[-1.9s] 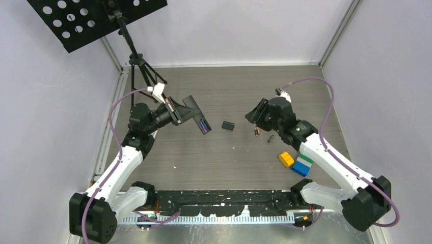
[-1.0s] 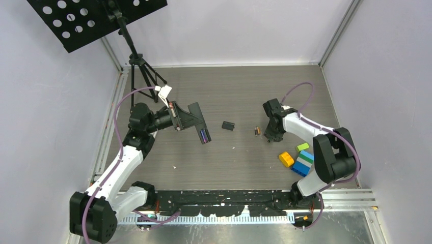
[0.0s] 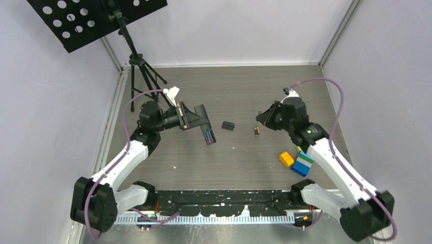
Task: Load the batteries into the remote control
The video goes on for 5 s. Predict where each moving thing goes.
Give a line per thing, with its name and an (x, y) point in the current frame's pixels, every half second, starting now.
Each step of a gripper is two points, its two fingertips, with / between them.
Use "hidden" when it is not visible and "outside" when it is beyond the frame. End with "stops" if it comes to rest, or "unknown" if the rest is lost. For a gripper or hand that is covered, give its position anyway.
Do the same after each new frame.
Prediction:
black remote control: (205, 125) (213, 127) (219, 125) (220, 123) (220, 123) (220, 125) (219, 125) (219, 128) (218, 135) (222, 143) (223, 144)
green and black battery: (259, 116) (236, 125) (233, 133) (231, 137) hidden hidden hidden (225, 138) hidden hidden hidden
robot's left gripper: (207, 120)/(207, 120) (215, 124)/(216, 123) (220, 121)/(221, 120) (222, 119)/(222, 118) (222, 119)/(222, 118) (222, 121)/(222, 120) (222, 122)/(222, 121) (220, 124)/(221, 123) (218, 132)/(220, 131) (222, 140)/(224, 139) (223, 140)/(225, 139)
robot's right gripper: (259, 118)/(259, 118) (236, 128)/(236, 128) (234, 135)/(234, 135) (234, 138)/(234, 138) (233, 137)/(234, 136) (228, 137)/(230, 136) (227, 138)/(232, 135) (227, 131)/(234, 129) (226, 145)/(235, 145) (230, 151)/(238, 152) (229, 154)/(237, 155)

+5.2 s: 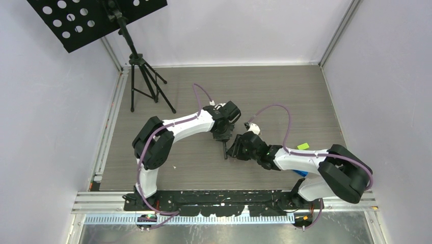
black remote control: (224, 144) (224, 144) (224, 143) (223, 142) (221, 140) (208, 136) (186, 133) (183, 133) (183, 134) (181, 132) (179, 129)
green and black battery: hidden hidden hidden (225, 150) (225, 156) (223, 162) hidden hidden (236, 150) stops
robot's left gripper: (224, 140)/(226, 140) (224, 141)/(226, 141) (226, 136)/(228, 136) (222, 138)/(224, 138) (220, 136)/(222, 136) (210, 133)/(212, 133) (182, 128)/(184, 127) (179, 129)/(182, 129) (181, 129)/(183, 129) (179, 128)/(181, 127) (179, 123)/(181, 122)
robot's right gripper: (228, 152)/(234, 153) (232, 151)/(234, 152) (235, 152)/(239, 153) (235, 151)/(243, 154) (234, 151)/(242, 154) (230, 157)/(238, 157) (219, 162)/(227, 158) (233, 153)/(233, 153) (240, 147)/(241, 148) (237, 139)/(248, 142) (238, 149)/(244, 142)

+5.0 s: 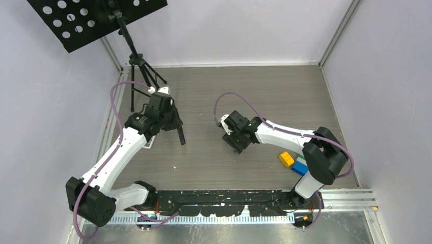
black remote control: (179, 129) (178, 129) (178, 129) (178, 129) (178, 129) (180, 130) (183, 130) (196, 131) (209, 123) (218, 116) (218, 115)
green and black battery: (236, 150) (236, 150) (235, 148) hidden hidden hidden hidden (235, 135) hidden hidden hidden
robot's left gripper: (179, 123)/(181, 122) (178, 123)/(180, 122) (177, 123)/(179, 123) (177, 124)/(179, 123) (178, 125)/(180, 124) (179, 125)/(181, 124) (182, 126)/(184, 125) (196, 128)/(198, 127) (216, 117)/(217, 117) (220, 111)/(221, 110) (221, 111)/(221, 109)
robot's right gripper: (238, 149)/(244, 142) (240, 150)/(243, 143) (237, 148)/(240, 141) (232, 149)/(236, 139) (224, 143)/(229, 134) (224, 139)/(225, 137) (227, 139)/(227, 138) (234, 136)/(234, 136) (231, 129)/(232, 129) (230, 126)/(230, 126) (227, 127)/(228, 127)

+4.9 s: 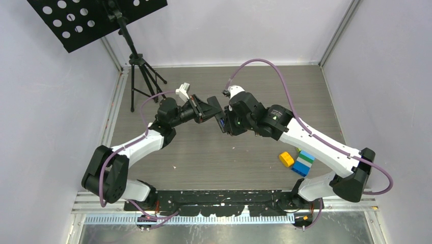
black remote control: (218, 115) (218, 115) (219, 116) (219, 117) (219, 116) (219, 113) (218, 107) (216, 106) (215, 105) (217, 107) (217, 114)
robot's left gripper: (221, 111)/(221, 109) (221, 111)/(221, 110) (222, 112)/(222, 111) (222, 113)/(222, 112) (222, 112)/(222, 111) (222, 110)/(222, 109) (220, 103)/(220, 101) (218, 102)/(218, 100) (218, 101)/(217, 99) (218, 101)/(217, 99) (221, 109)/(221, 107)
robot's right gripper: (227, 127)/(228, 127) (229, 126)/(231, 125) (227, 126)/(229, 125) (226, 127)/(231, 125) (222, 128)/(232, 124) (227, 122)/(242, 123) (225, 117)/(234, 123) (225, 110)/(230, 116) (227, 109)/(229, 112) (226, 108)/(228, 111) (222, 114)/(232, 117)

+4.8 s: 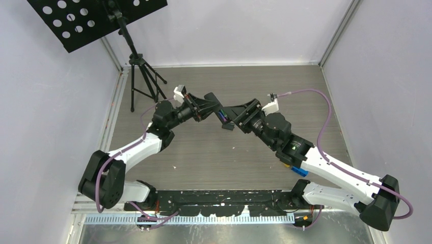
black remote control: (218, 109) (216, 122) (215, 131) (214, 132) (213, 132) (215, 131) (217, 126) (219, 122) (219, 121) (220, 121) (216, 127)
green and black battery: (224, 116) hidden hidden hidden hidden hidden hidden hidden hidden hidden (248, 148)
robot's left gripper: (219, 104)/(219, 103) (218, 121)/(219, 120) (216, 128)/(218, 127) (215, 129)/(216, 127) (214, 130)/(215, 129) (215, 129)/(216, 128) (219, 123)/(220, 122) (221, 118)/(222, 117) (222, 118)/(223, 117) (223, 117)/(223, 116) (218, 123)/(219, 122)
robot's right gripper: (224, 108)/(230, 115) (219, 128)/(226, 127) (218, 137)/(222, 136) (218, 136)/(220, 136) (218, 139)/(219, 139) (221, 139)/(223, 139) (224, 129)/(226, 129) (224, 129)/(226, 129) (221, 129)/(227, 128) (222, 126)/(230, 125) (229, 124)/(240, 124)

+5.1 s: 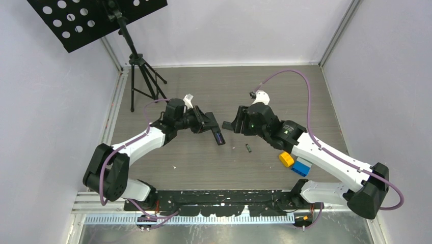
black remote control: (215, 128) (211, 132) (210, 132) (208, 133) (203, 135) (200, 137) (195, 133) (195, 130) (195, 128) (196, 125) (213, 132)
green and black battery: (248, 148) (260, 144) (261, 143) (253, 146) (244, 152) (246, 152) (245, 152) (243, 151) (242, 149) (242, 145) (239, 142)
robot's left gripper: (216, 126)/(217, 124) (212, 129)/(213, 128) (210, 129)/(212, 128) (210, 128)/(211, 127) (204, 130)/(205, 130) (201, 133)/(202, 132) (195, 130)/(197, 130) (195, 126)/(196, 125) (195, 123)/(197, 122) (196, 120)/(197, 119) (215, 132)/(216, 132)
robot's right gripper: (233, 124)/(245, 124) (252, 142)/(265, 143) (261, 139)/(264, 139) (257, 143)/(257, 143) (247, 146)/(251, 152) (242, 138)/(254, 140) (250, 151)/(259, 142) (246, 154)/(252, 144) (239, 148)/(242, 141) (241, 144)/(241, 143) (239, 144)/(240, 143)

